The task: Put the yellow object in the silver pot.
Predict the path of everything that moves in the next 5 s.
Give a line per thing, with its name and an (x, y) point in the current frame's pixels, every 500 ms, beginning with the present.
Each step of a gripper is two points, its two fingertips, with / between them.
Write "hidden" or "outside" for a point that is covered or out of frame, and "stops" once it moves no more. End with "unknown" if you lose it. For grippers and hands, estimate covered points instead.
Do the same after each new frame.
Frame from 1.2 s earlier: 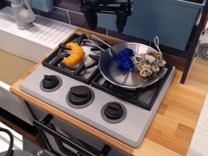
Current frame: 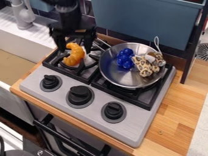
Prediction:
yellow toy croissant: (74, 54) (74, 54) (74, 54) (75, 54) (77, 53) (80, 51) (93, 46) (105, 42) (118, 37) (121, 51) (125, 65)
black robot gripper: (62, 52)/(88, 53) (62, 52)/(88, 53) (62, 52)/(87, 53) (64, 53)/(88, 53) (68, 53)/(89, 54) (74, 53)/(92, 53) (86, 48)/(106, 49) (98, 44)/(119, 44) (110, 40)/(132, 39) (110, 47)/(135, 46) (110, 55)/(138, 53)

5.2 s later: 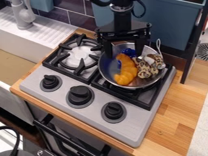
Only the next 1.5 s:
black robot gripper: (110, 58)/(139, 56) (98, 44)/(127, 44) (87, 30)/(116, 32) (78, 19)/(107, 22)

